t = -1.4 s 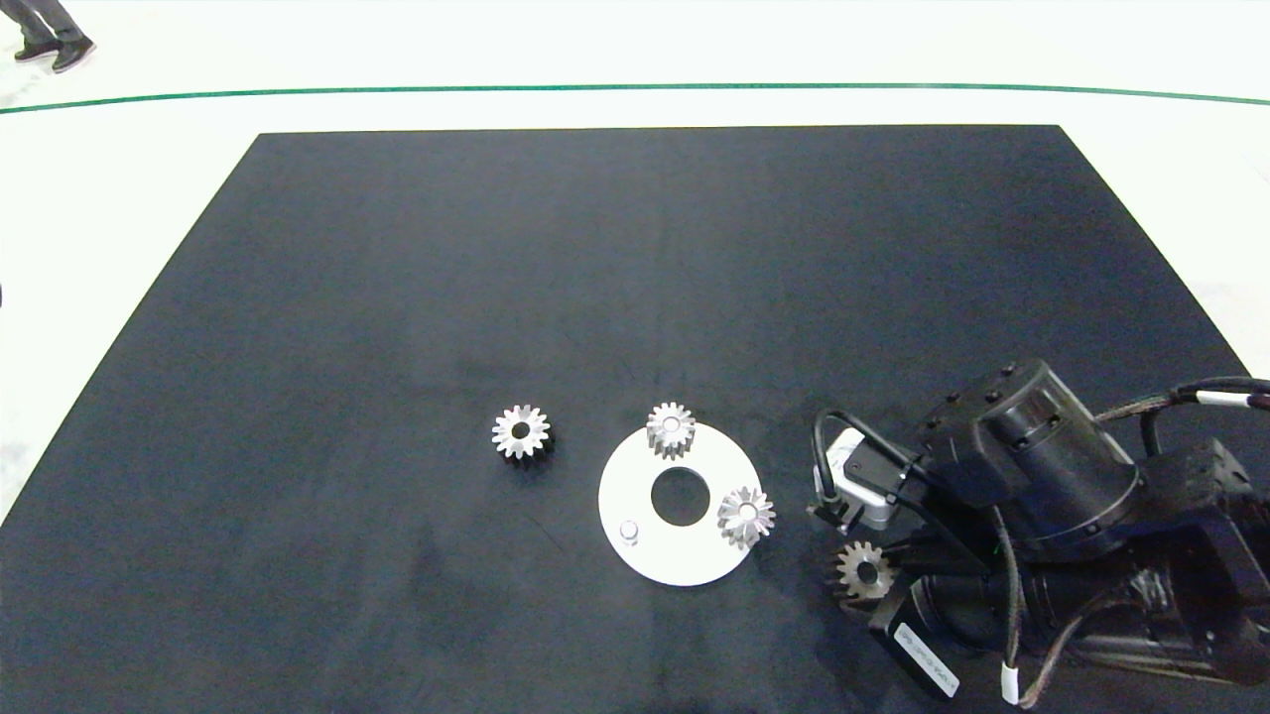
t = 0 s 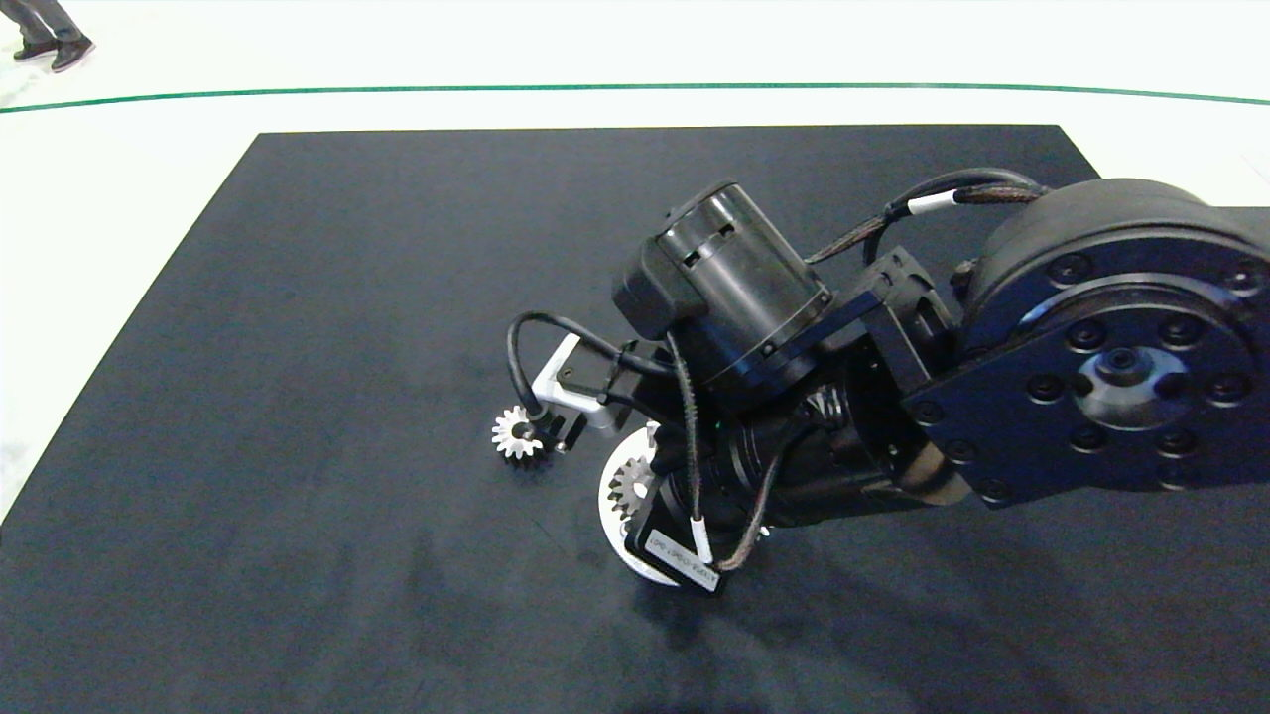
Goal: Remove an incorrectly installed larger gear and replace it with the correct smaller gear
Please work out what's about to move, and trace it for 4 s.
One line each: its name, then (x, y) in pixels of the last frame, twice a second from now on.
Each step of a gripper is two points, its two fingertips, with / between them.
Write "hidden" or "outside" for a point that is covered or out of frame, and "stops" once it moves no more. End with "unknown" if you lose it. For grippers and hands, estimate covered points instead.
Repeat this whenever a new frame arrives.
small silver gear: (637, 490) (634, 501) (632, 512) (629, 522) stops
robot's right gripper: (645, 498)/(660, 466) (630, 516)/(644, 484) (632, 529)/(646, 497) (632, 534)/(645, 502) (635, 534)/(648, 503) (634, 534)/(647, 504) (633, 534)/(646, 504) (611, 582)/(663, 463) (608, 571)/(662, 453)

